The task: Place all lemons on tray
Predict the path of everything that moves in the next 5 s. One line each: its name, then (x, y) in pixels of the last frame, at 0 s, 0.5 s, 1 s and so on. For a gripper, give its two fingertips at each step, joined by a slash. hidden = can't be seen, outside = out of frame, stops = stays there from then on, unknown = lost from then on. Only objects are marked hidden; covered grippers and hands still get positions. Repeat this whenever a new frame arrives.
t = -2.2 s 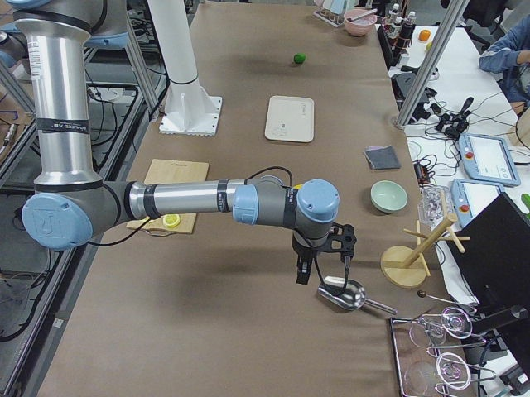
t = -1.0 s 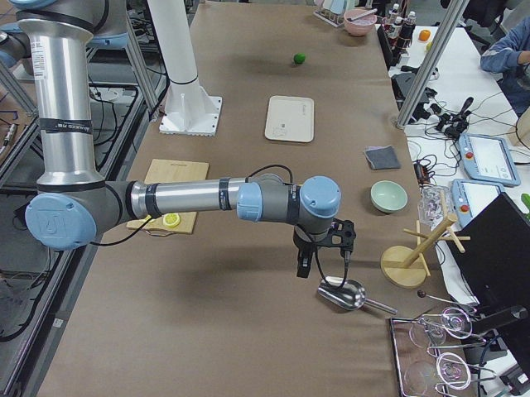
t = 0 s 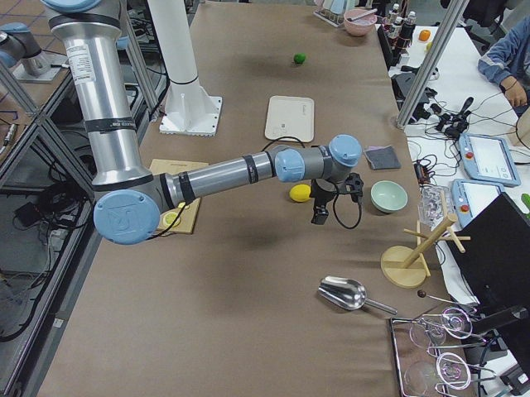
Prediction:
yellow lemon: (301, 193) (301, 193) (301, 193) (301, 193) (301, 193) (301, 193) (301, 193) (302, 167) (303, 141) (301, 122) (292, 122)
robot's left gripper: outside (315, 7)/(316, 15) (312, 33)/(314, 41) (304, 46)/(306, 56) (301, 47)/(303, 56) (300, 49)/(302, 58) (298, 53)/(300, 62) (296, 54)/(298, 63) (296, 55)/(297, 60) (300, 50)/(301, 55) (304, 62)/(304, 65)
robot's right gripper: (311, 198)/(314, 222) (310, 179)/(314, 200) (305, 176)/(310, 196) (305, 179)/(311, 198) (304, 179)/(310, 198) (301, 183)/(307, 201) (299, 187)/(303, 202) (304, 174)/(307, 187) (307, 133)/(310, 145) (300, 116)/(302, 128) (293, 119)/(293, 130)

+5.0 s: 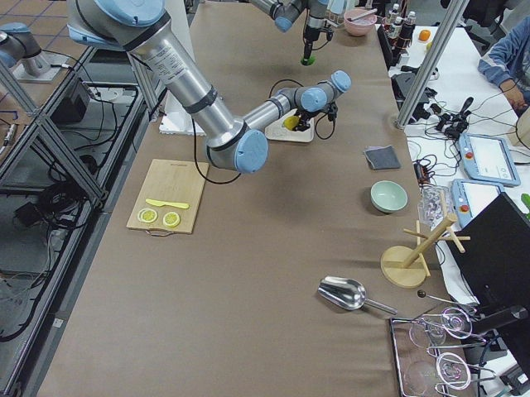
green lime: (308, 60) (305, 74) (303, 88) (298, 98) (294, 107) stops
robot's left gripper: (304, 63)/(304, 67) (306, 77)/(304, 80) (299, 89)/(296, 91) (291, 97)/(288, 99) (292, 101)/(286, 105) (301, 87)/(296, 92) (313, 48)/(311, 57) (310, 29)/(307, 40) (303, 6)/(301, 17) outside outside
robot's right gripper: (292, 119)/(293, 130) (291, 119)/(292, 131) (292, 116)/(293, 133) (306, 120)/(308, 138) (307, 137)/(309, 157) (298, 160)/(299, 182) (292, 182)/(294, 204) (302, 202)/(302, 227) (309, 232)/(311, 259) (310, 244)/(310, 273) (308, 247)/(308, 276)

